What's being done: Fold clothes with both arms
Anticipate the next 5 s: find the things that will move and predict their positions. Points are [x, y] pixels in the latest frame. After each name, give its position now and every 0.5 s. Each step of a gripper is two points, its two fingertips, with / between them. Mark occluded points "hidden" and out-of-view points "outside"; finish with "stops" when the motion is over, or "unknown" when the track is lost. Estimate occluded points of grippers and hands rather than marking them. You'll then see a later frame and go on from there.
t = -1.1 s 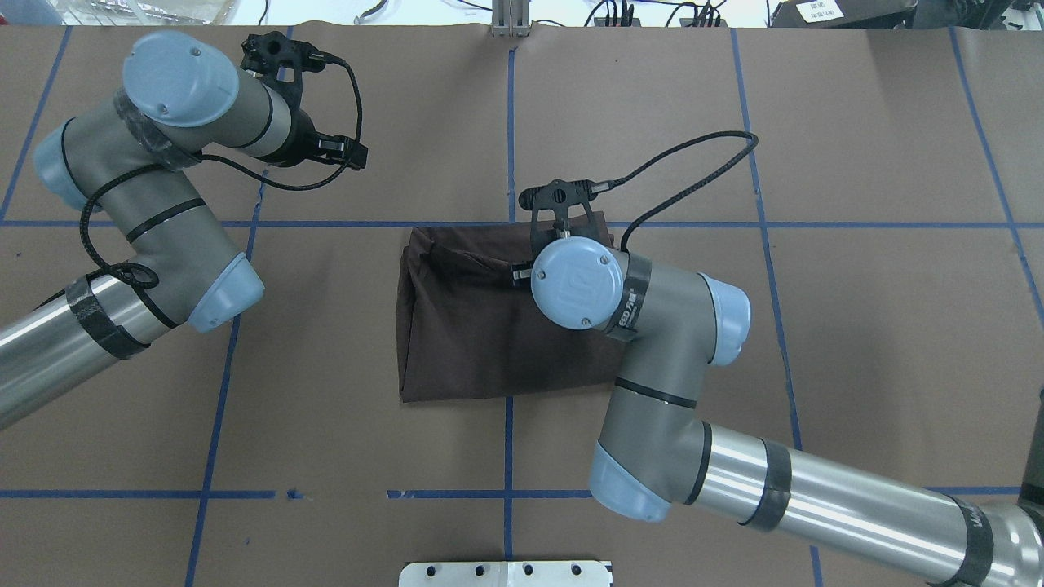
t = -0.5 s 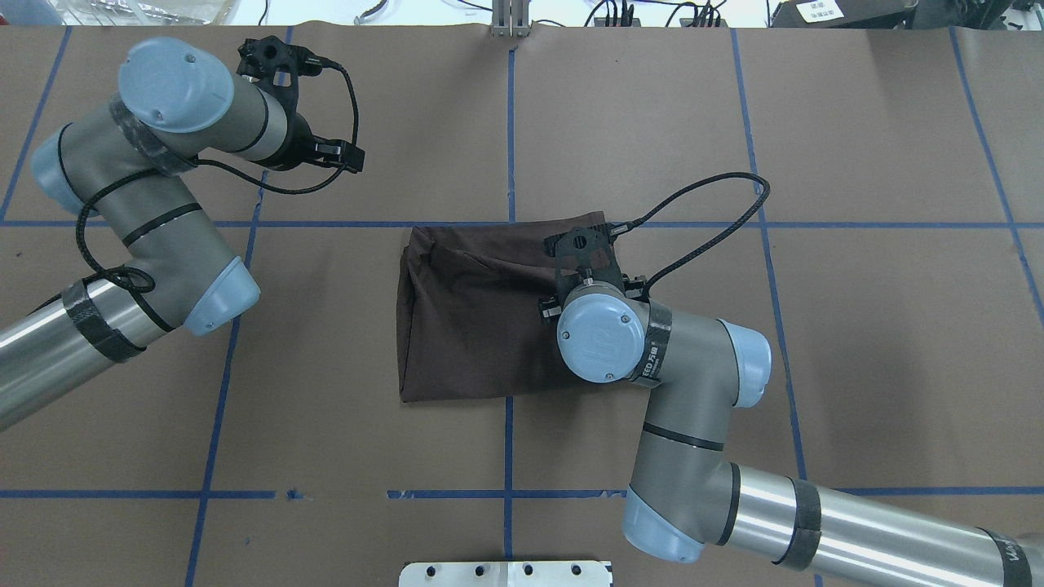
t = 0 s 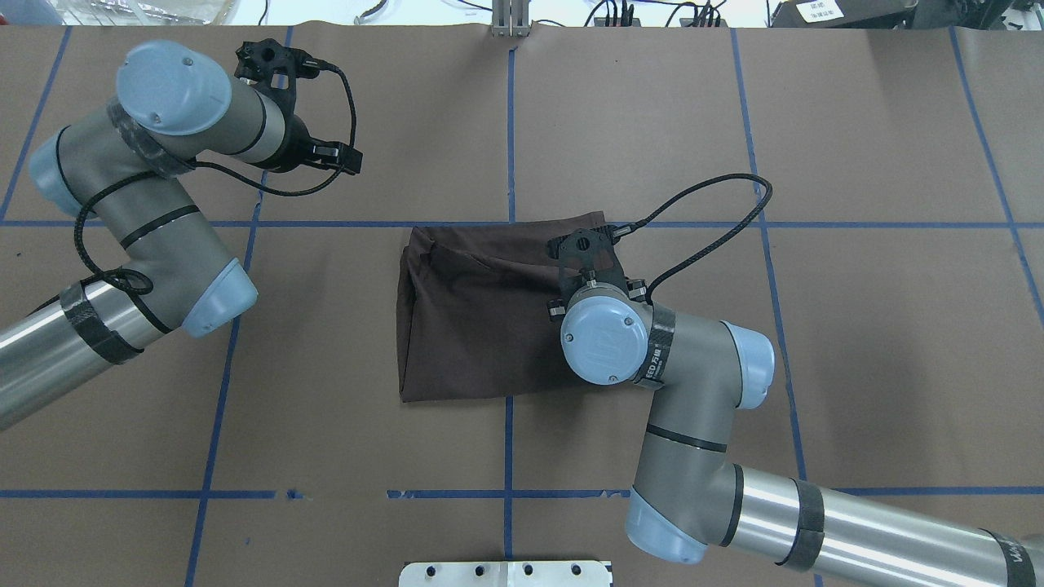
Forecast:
robot's left gripper: [295, 157]/[353, 168] [296, 158]/[353, 167] [297, 159]/[355, 168] [298, 160]/[356, 168] [350, 206]/[407, 207] [379, 243]/[437, 243] [359, 241]/[417, 244] [317, 210]/[374, 218] [304, 175]/[365, 185] [195, 151]/[264, 173] outside/[62, 168]
robot's right gripper: [586, 293]/[607, 288] [604, 269]/[604, 269] [603, 226]/[603, 226] [589, 207]/[622, 202] [590, 177]/[651, 170] [620, 167]/[682, 159] [626, 170]/[688, 161] [630, 172]/[692, 163] [651, 168]/[714, 160] [797, 170]/[861, 152] [1008, 204]/outside

